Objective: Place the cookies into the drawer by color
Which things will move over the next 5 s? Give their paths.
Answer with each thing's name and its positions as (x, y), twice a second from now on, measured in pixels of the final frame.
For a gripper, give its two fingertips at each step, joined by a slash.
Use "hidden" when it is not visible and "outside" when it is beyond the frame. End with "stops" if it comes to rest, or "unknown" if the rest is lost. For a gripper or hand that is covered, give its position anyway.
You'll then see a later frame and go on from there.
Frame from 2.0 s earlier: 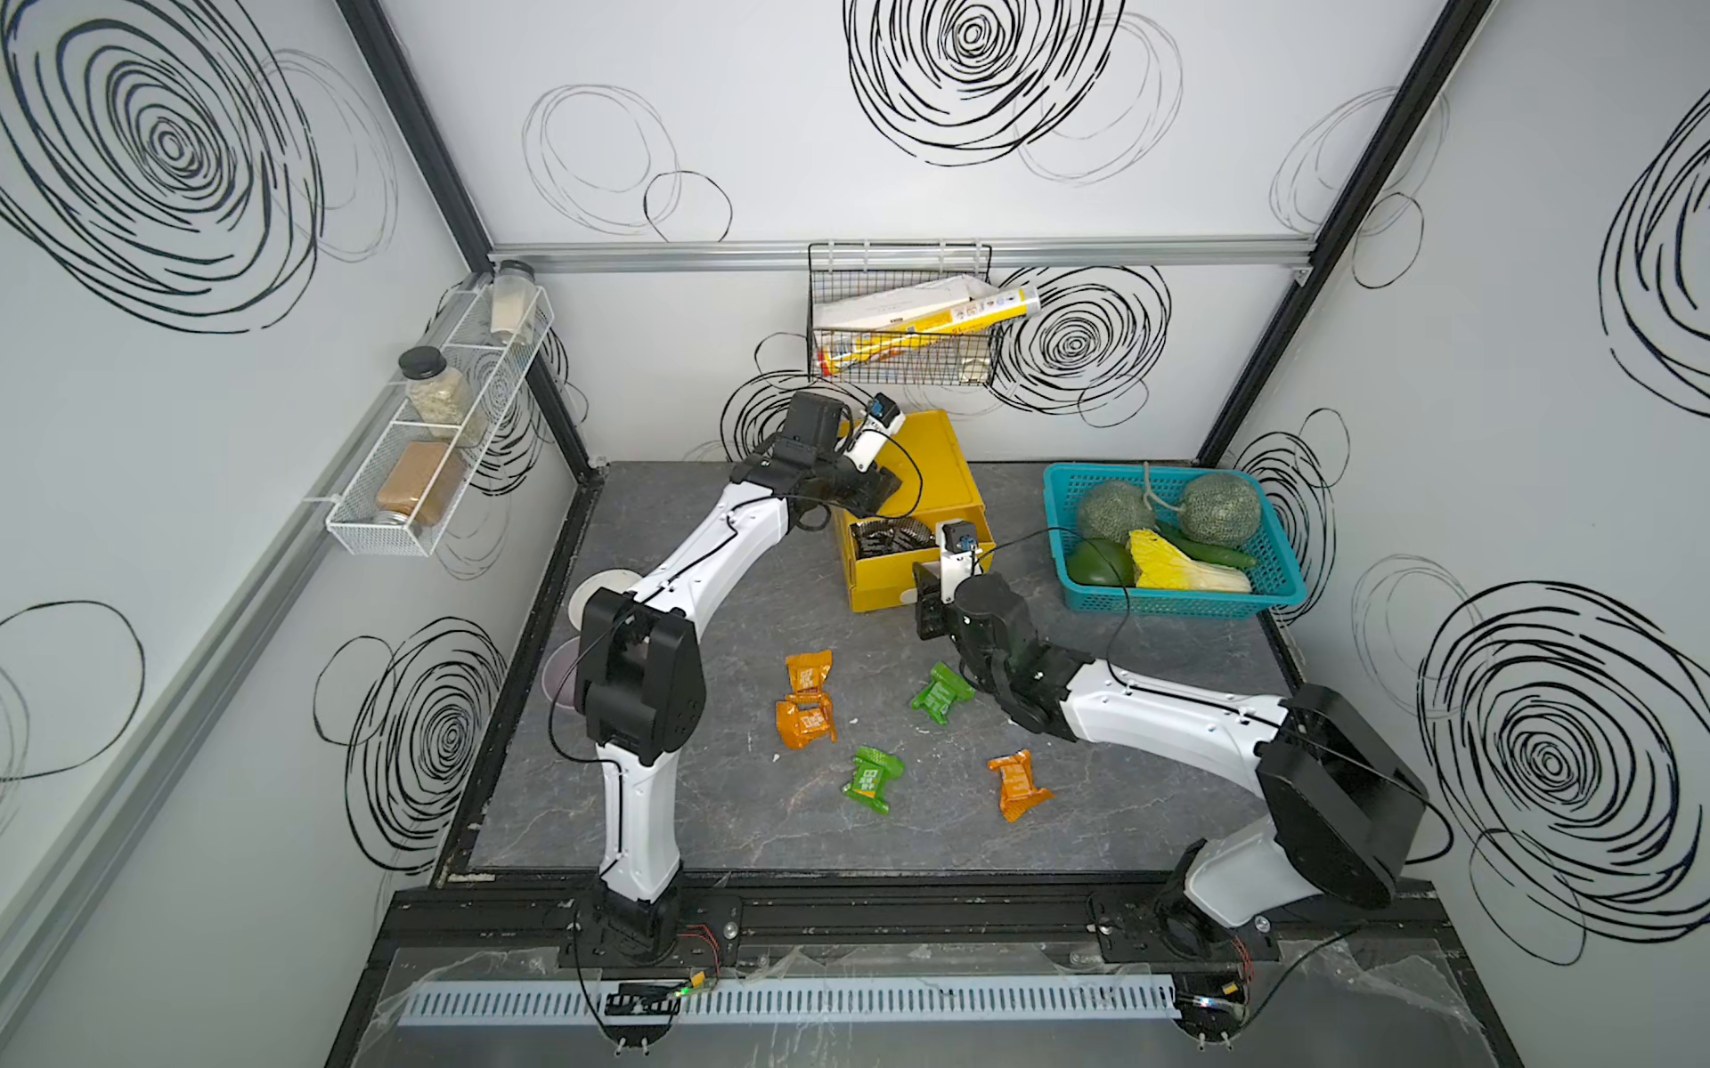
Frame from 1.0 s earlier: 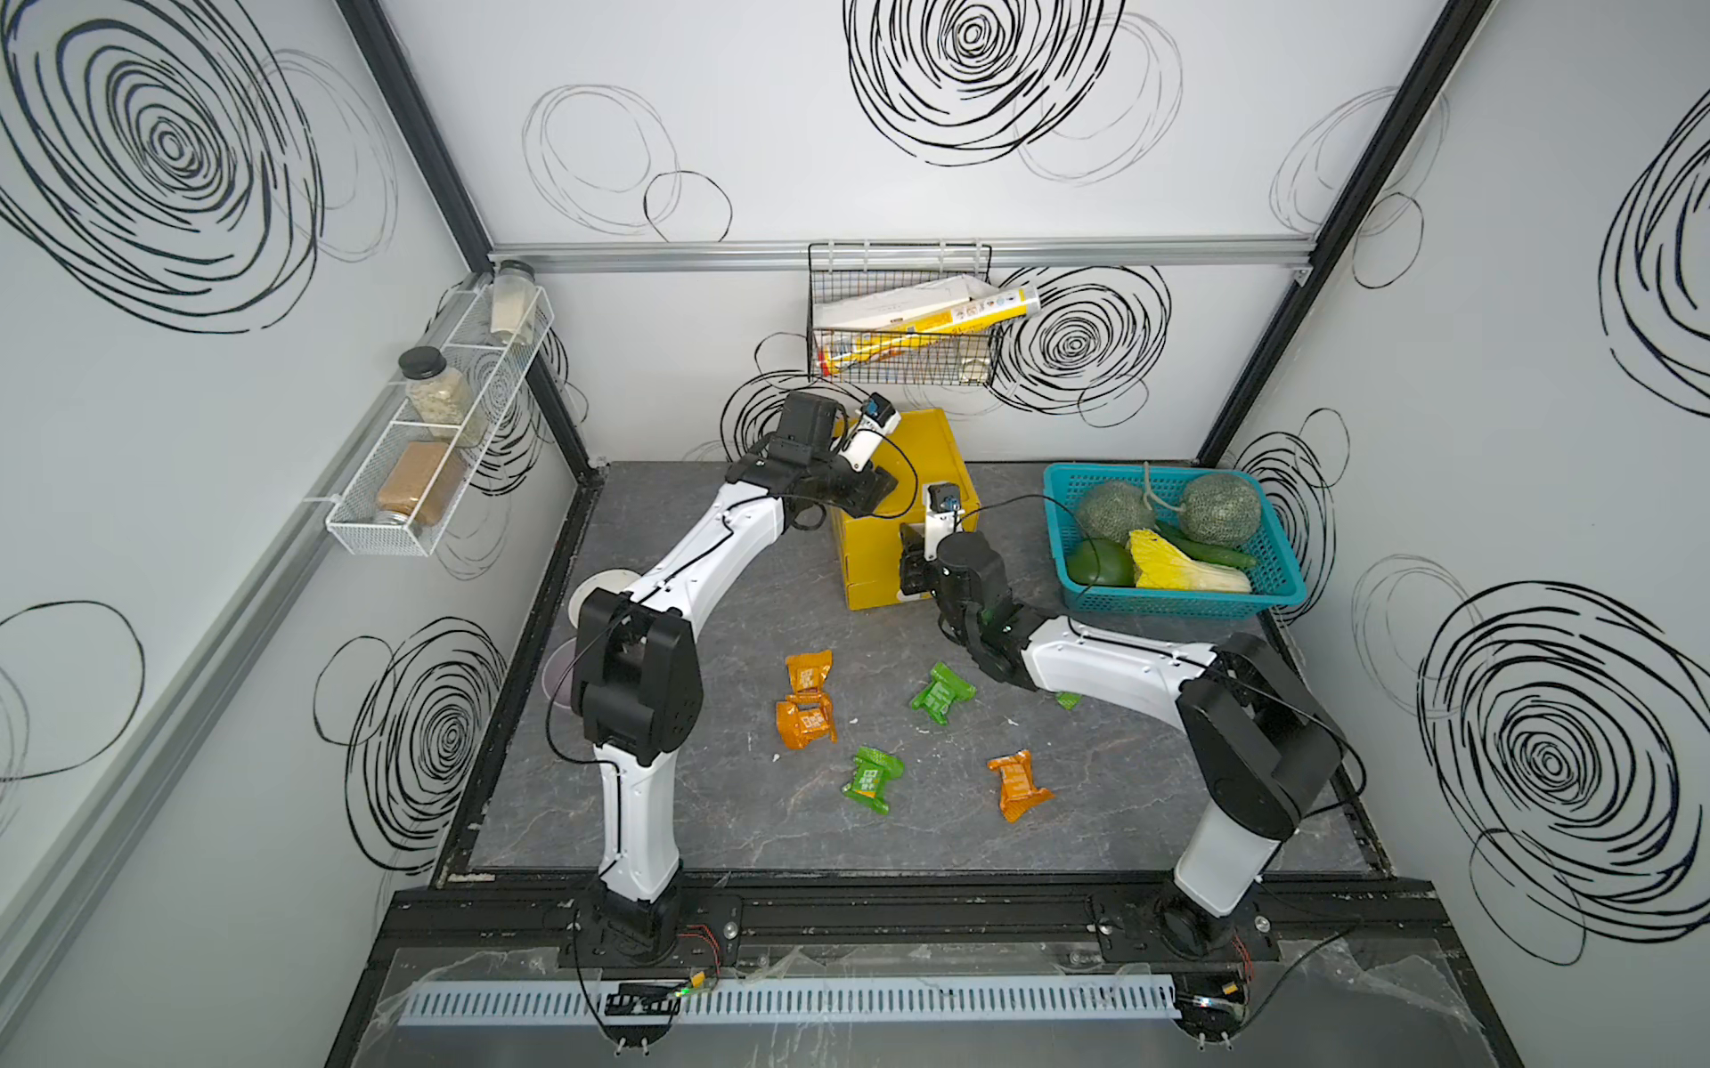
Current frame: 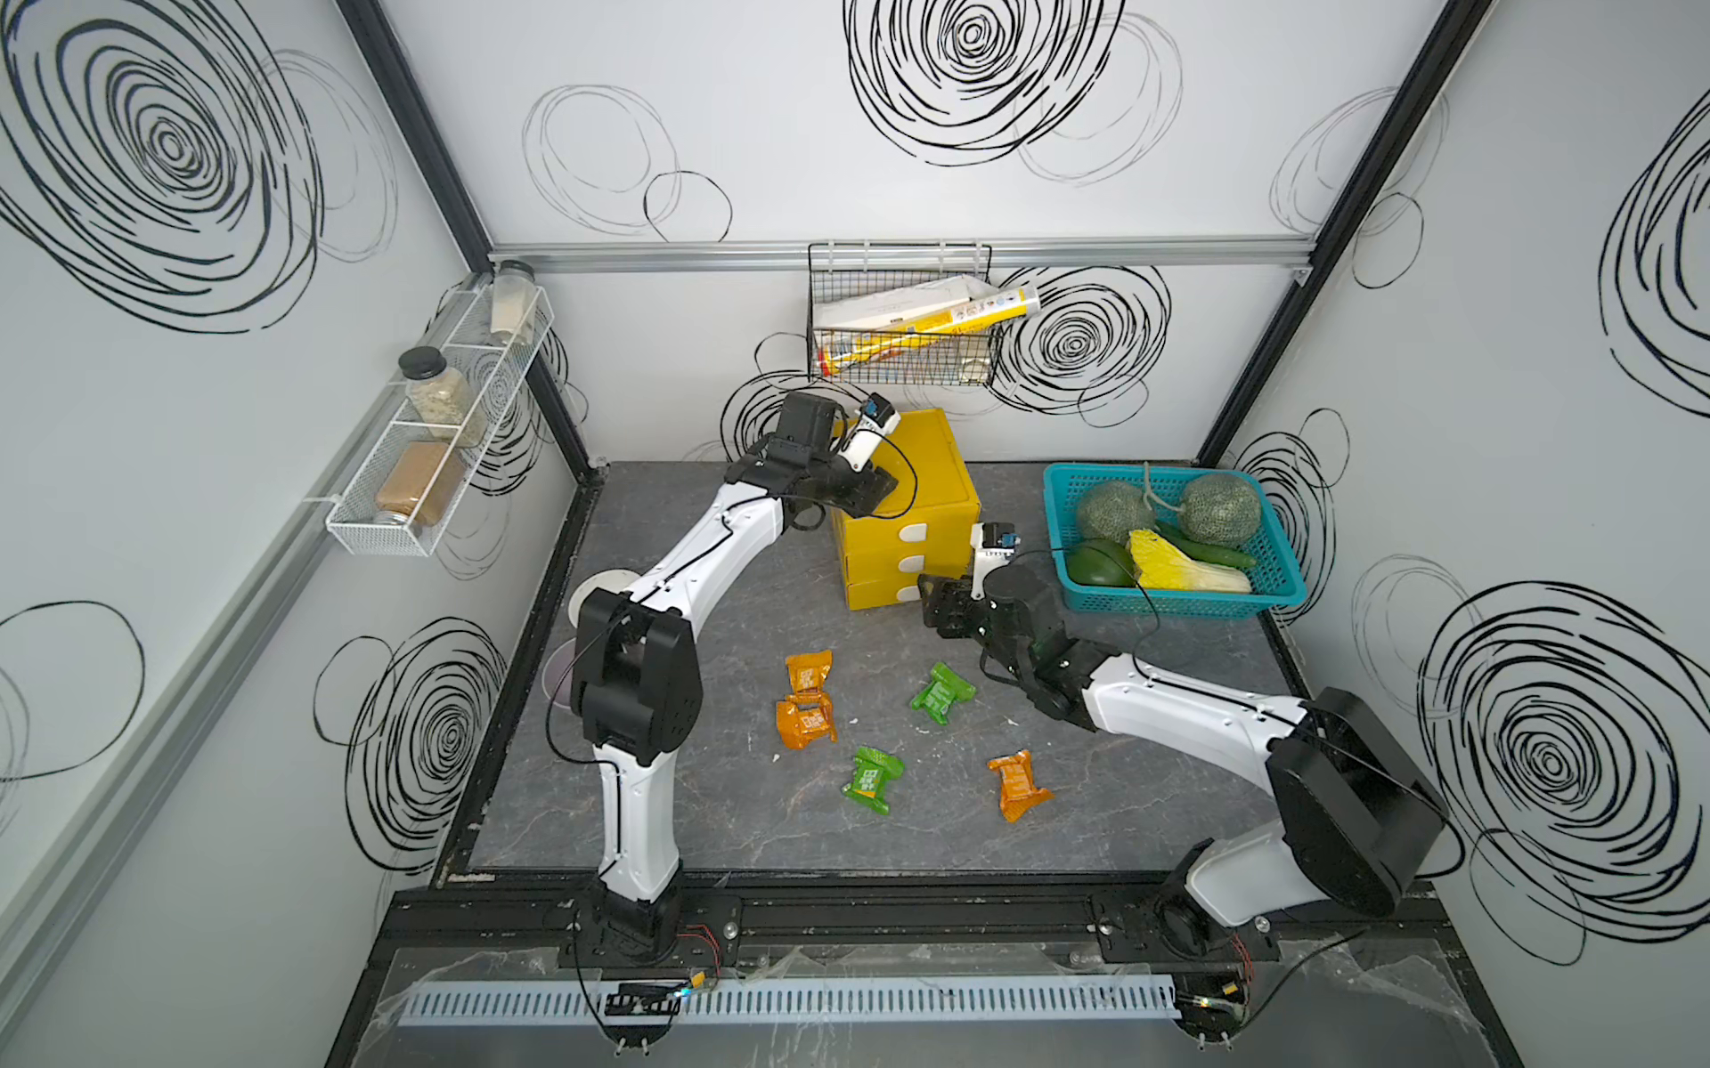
robot's right gripper: (922, 577)/(961, 578) (928, 566)/(959, 595) (921, 573)/(929, 607) (907, 555)/(911, 586) (907, 545)/(911, 571) (906, 543)/(911, 573) (908, 547)/(913, 570) (911, 544)/(914, 560) (914, 547)/(916, 564) (921, 562)/(923, 578) (929, 585)/(932, 601)

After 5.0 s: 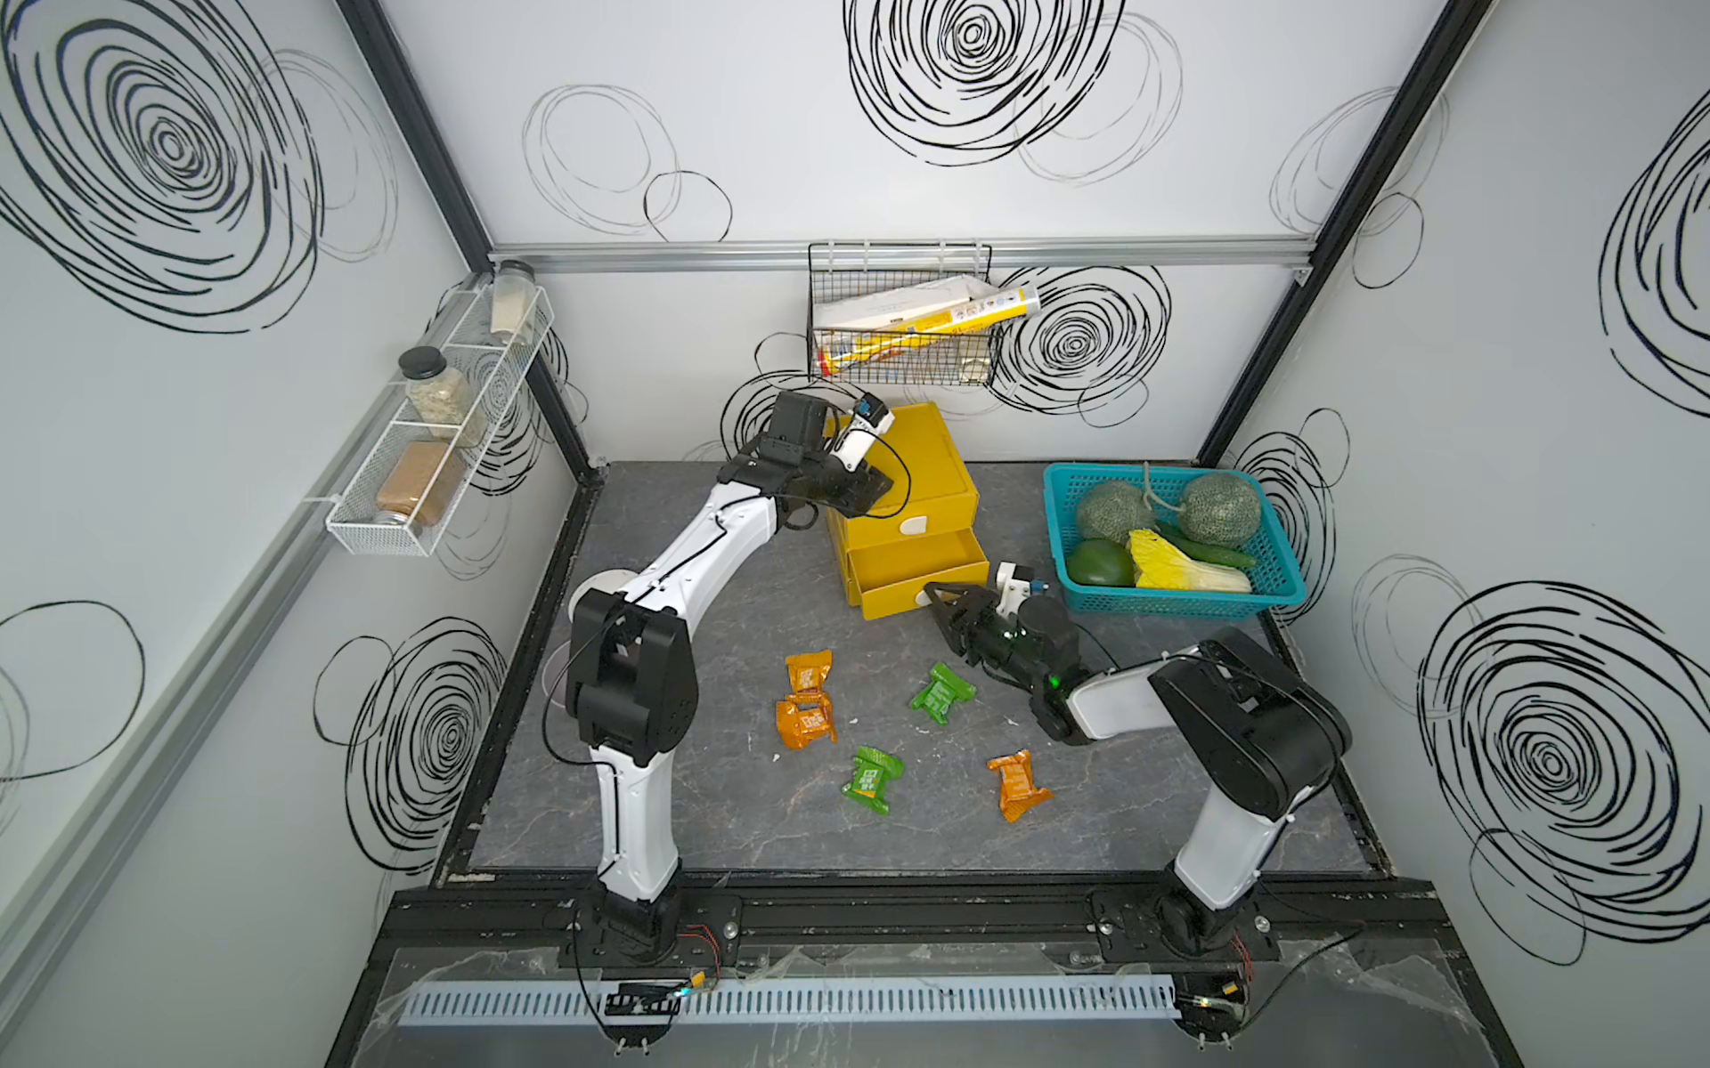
robot's left gripper: (864, 468)/(888, 486) (863, 468)/(888, 486) (862, 467)/(889, 487) (845, 470)/(891, 499) (810, 487)/(869, 521) (774, 583)/(832, 625) (783, 651)/(831, 704) (772, 647)/(820, 702) (769, 650)/(816, 706) (780, 666)/(821, 728) (780, 678)/(819, 742)
robot's right gripper: (929, 585)/(932, 601) (935, 599)/(939, 615) (938, 596)/(945, 627) (975, 606)/(993, 633) (1004, 627)/(1052, 642) (970, 656)/(1026, 664) (939, 660)/(999, 674) (922, 667)/(983, 681) (917, 680)/(978, 692) (920, 684)/(961, 691) (911, 697)/(962, 702)

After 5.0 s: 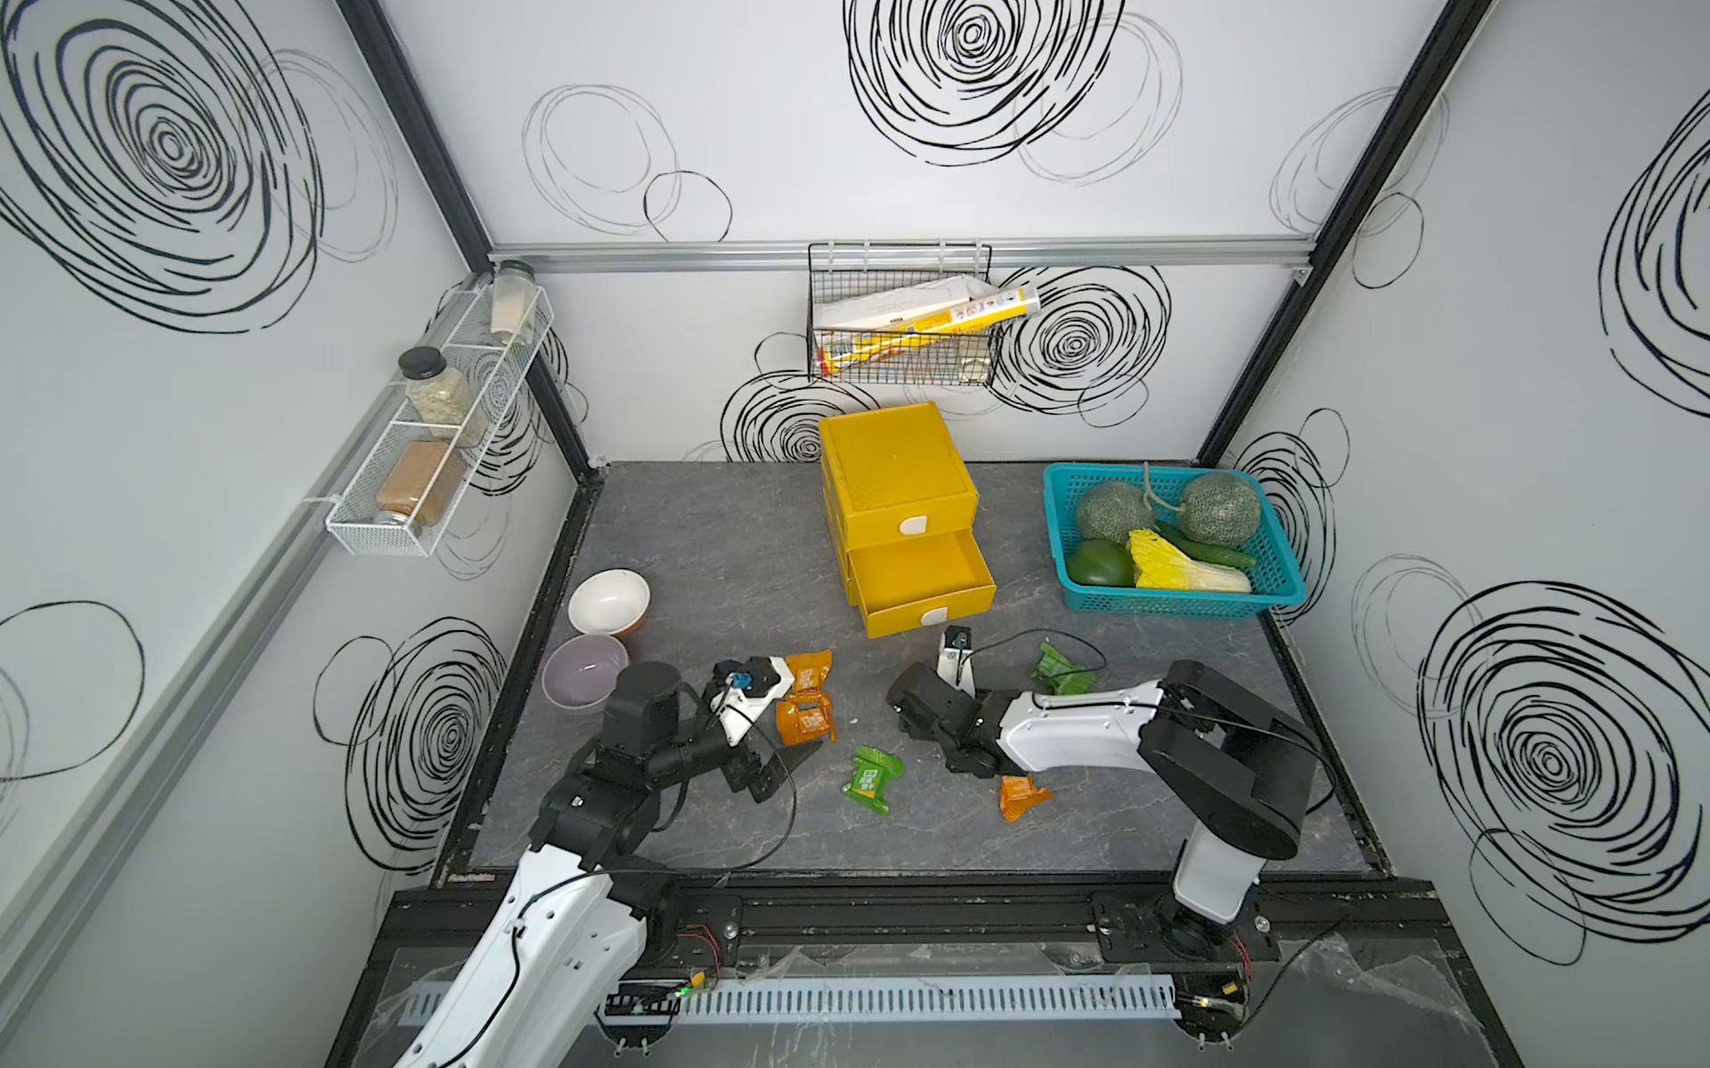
green cookie packet: hidden hidden hidden (959, 658) (920, 583) (885, 552) (880, 563) (887, 575) stops
robot's right gripper: (911, 697)/(962, 702) (930, 705)/(951, 707) (953, 723)/(974, 723) (952, 677)/(976, 675) (928, 595)/(951, 592) (873, 560)/(895, 556) (864, 570)/(906, 562) (875, 584)/(931, 570) (883, 656)/(932, 611) (887, 739)/(895, 666) (883, 773)/(867, 708)

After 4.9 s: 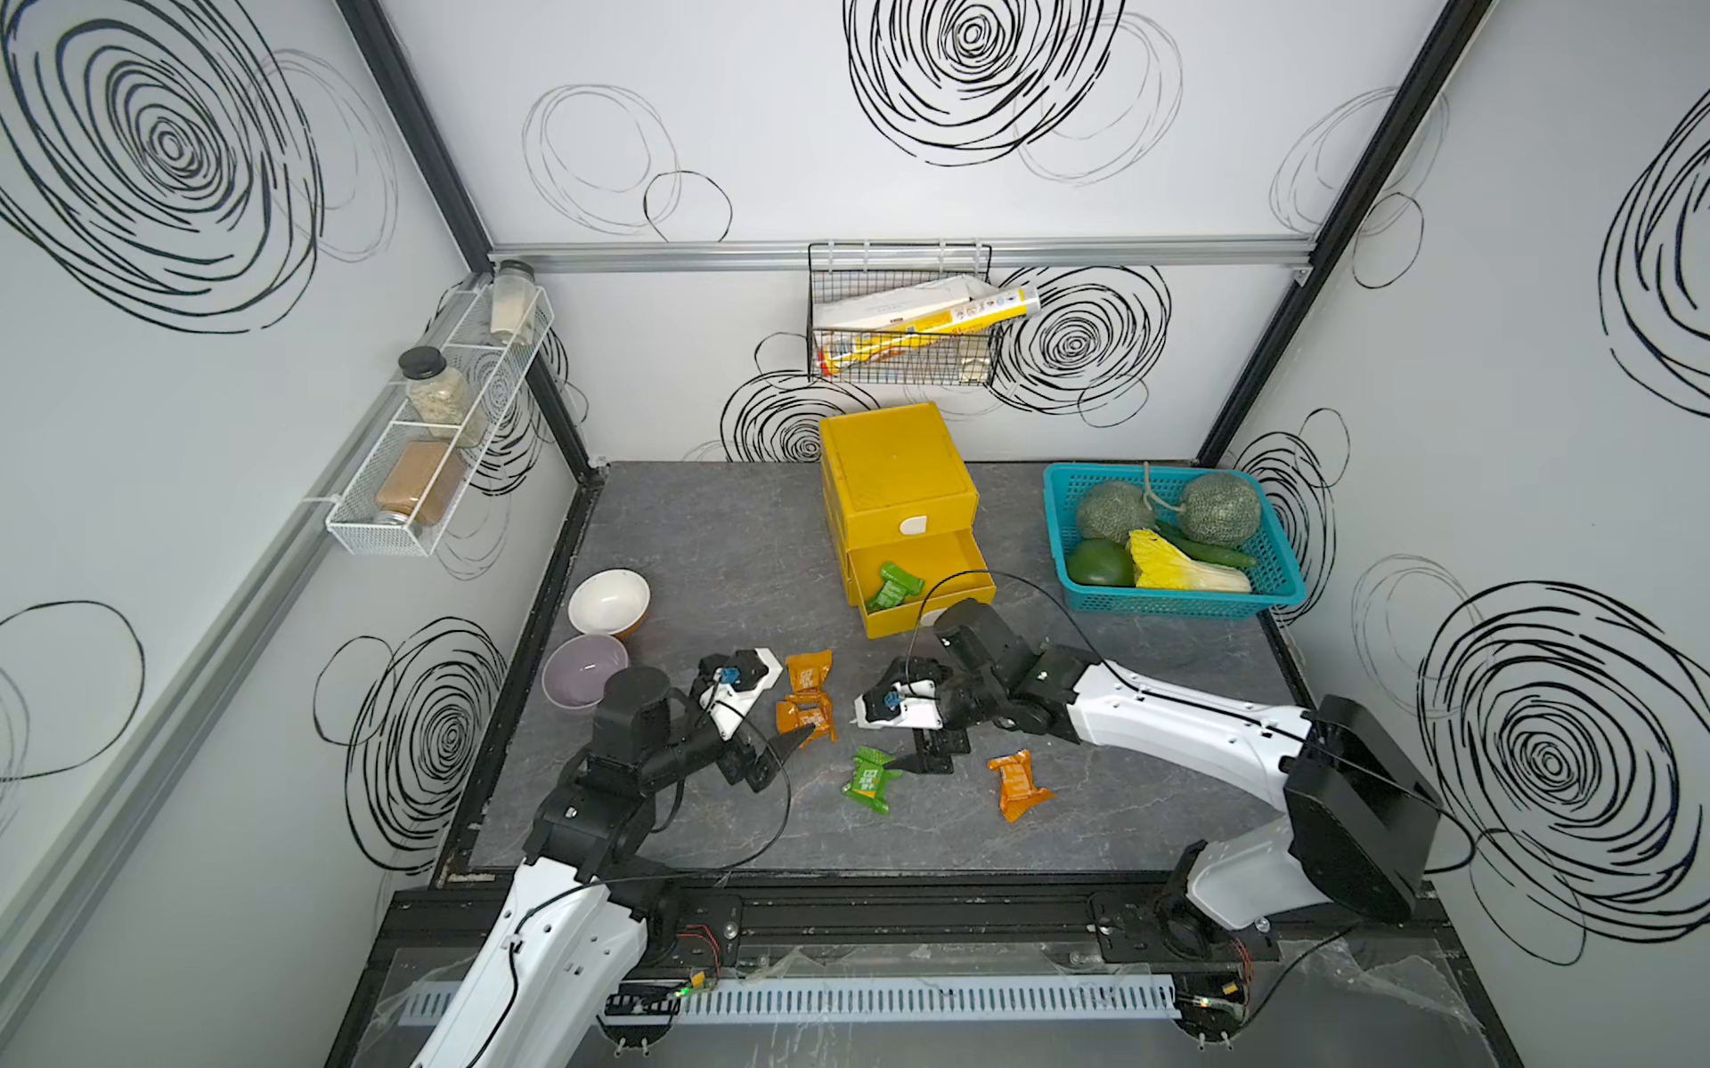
green cookie packet: (874, 777) (874, 777) (874, 777) (874, 777) (879, 777) (888, 759) (896, 699) (920, 604) (946, 553) (943, 557) (924, 569)
robot's right gripper: (886, 768)/(874, 696) (880, 797)/(854, 738) (875, 805)/(850, 760) (872, 802)/(855, 770) (882, 791)/(875, 776) (891, 774)/(884, 752) (895, 707)/(898, 685) (904, 591)/(918, 574) (942, 547)/(961, 538) (934, 537)/(963, 528) (942, 539)/(990, 528)

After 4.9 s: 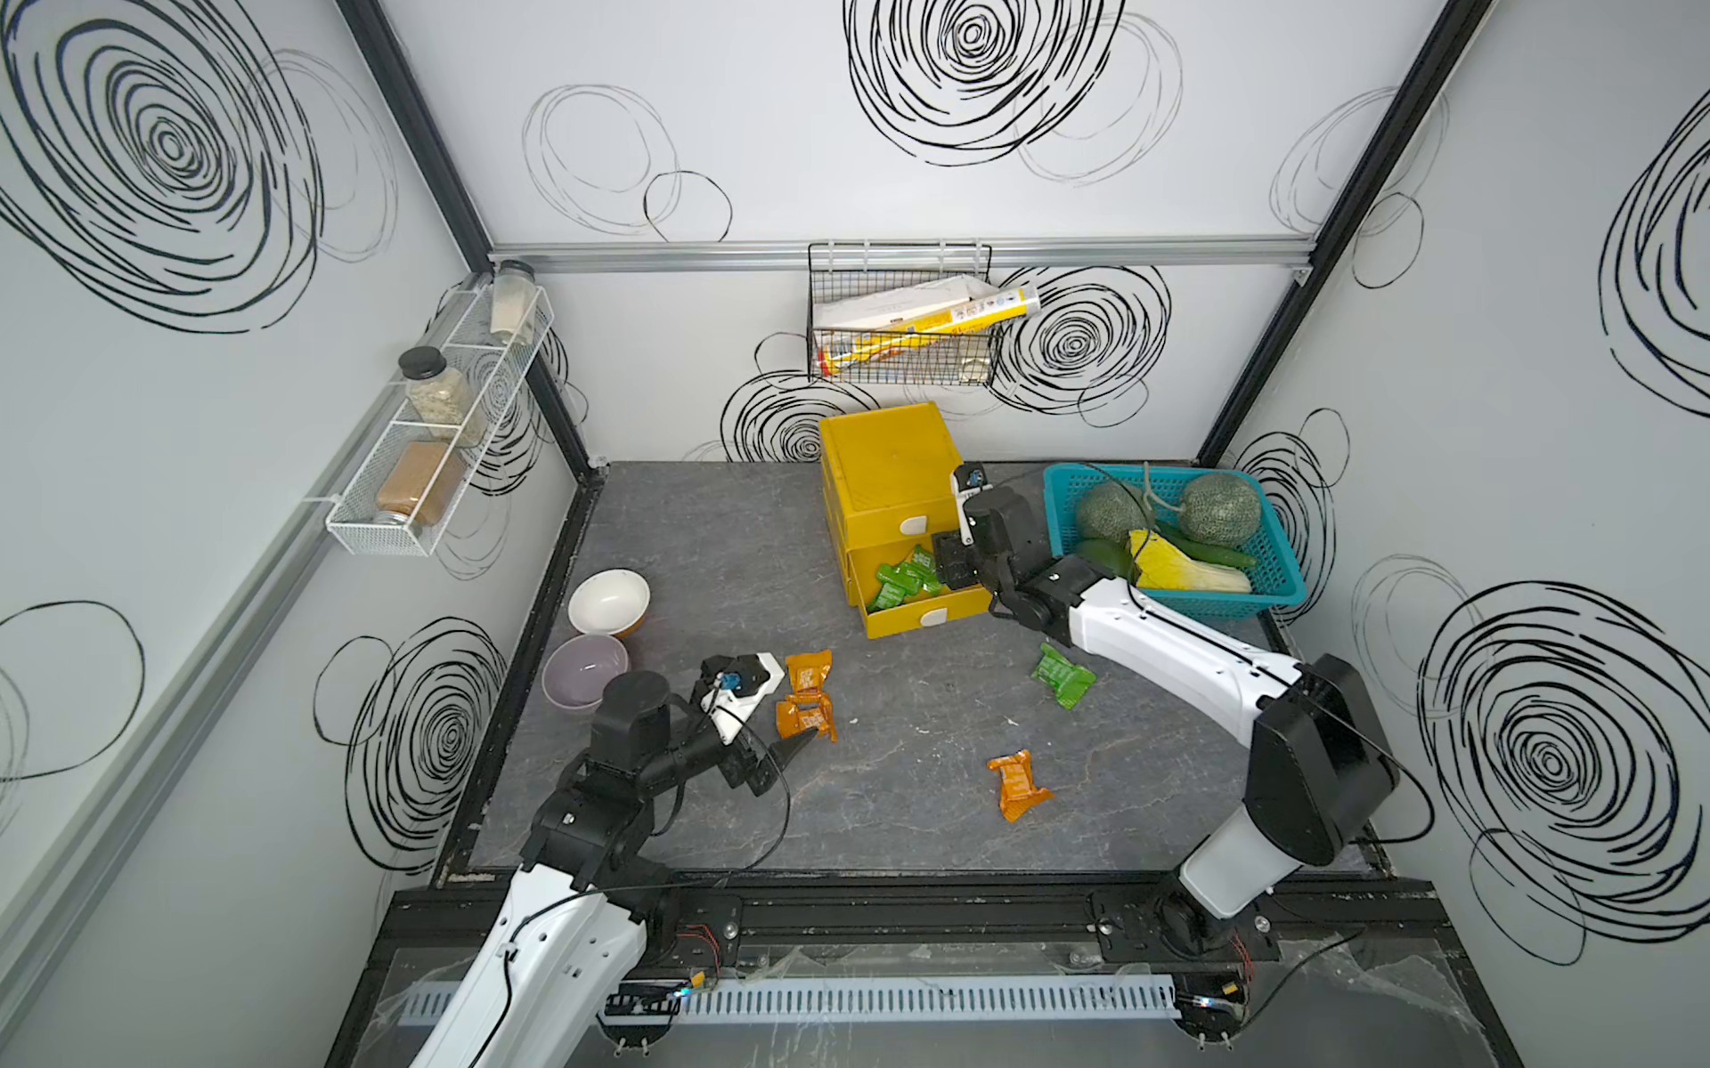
green cookie packet: (1066, 678) (1066, 678) (1066, 678) (1066, 678) (1066, 678) (1066, 678) hidden hidden (1015, 569) (995, 563) (960, 562)
robot's right gripper: (937, 538)/(982, 527) (974, 563)/(1043, 546) (1001, 625)/(1066, 600) (1035, 658)/(1092, 641) (1029, 674)/(1080, 659) (1029, 674)/(1066, 664) (1031, 666)/(1051, 660) (1036, 656)/(1043, 654) (1019, 597)/(1028, 595) (979, 551)/(987, 550) (953, 538)/(975, 537)

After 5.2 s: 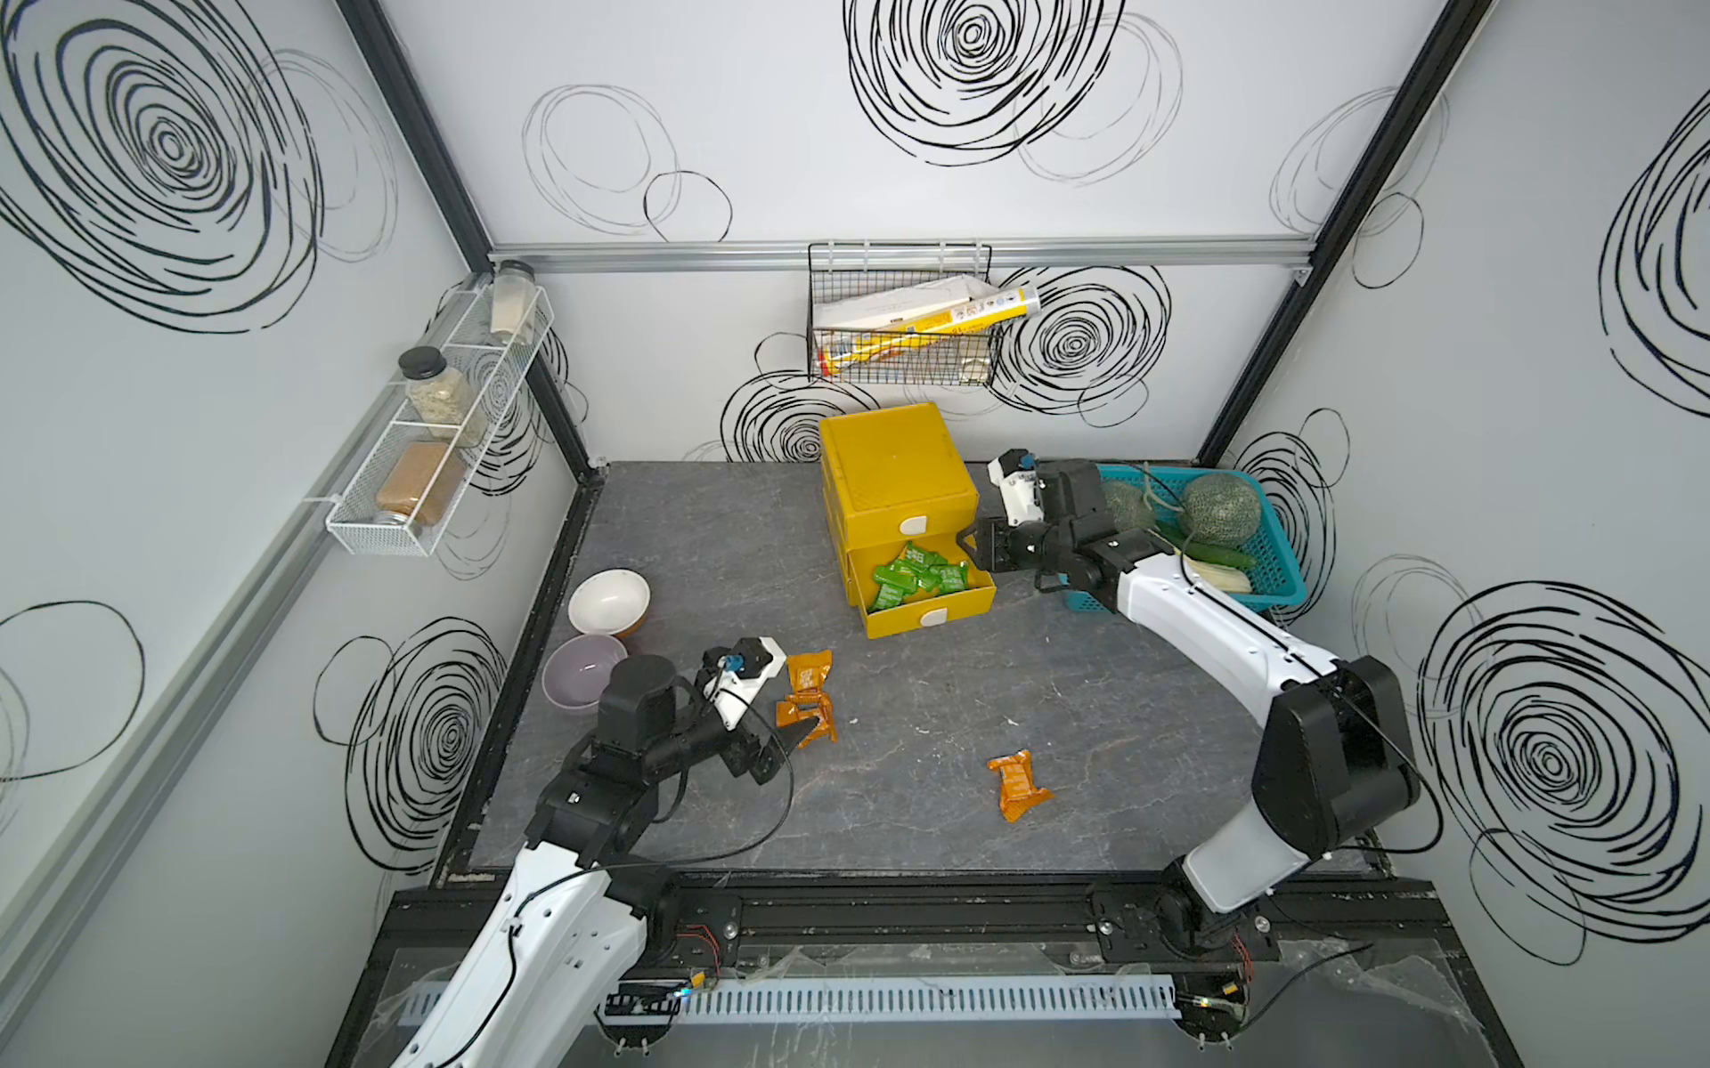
yellow drawer with white tab: (919, 579) (919, 579) (919, 579) (919, 579) (919, 579) (918, 578) (913, 569) (908, 559) (905, 551) stops
green cookie packet: (892, 585) (892, 585) (892, 585) (892, 585) (892, 585) (891, 582) (886, 569) (881, 559) (876, 550) hidden hidden
green cookie packet: (946, 574) (946, 574) (946, 574) (946, 574) (946, 574) (945, 572) (940, 561) (937, 548) (935, 539) hidden hidden
robot's left gripper: (769, 660)/(815, 718) (777, 601)/(828, 653) (796, 506)/(851, 539) (805, 459)/(862, 473) (807, 463)/(858, 465) (818, 469)/(861, 468) (828, 470)/(863, 469) stops
robot's right gripper: (956, 538)/(981, 536) (983, 567)/(1013, 563) (988, 622)/(1022, 617) (970, 645)/(994, 644) (947, 644)/(962, 645) (933, 615)/(947, 616) (921, 596)/(934, 596) (919, 570)/(931, 570) (915, 554)/(926, 554) (909, 548)/(922, 548) (917, 571)/(938, 575)

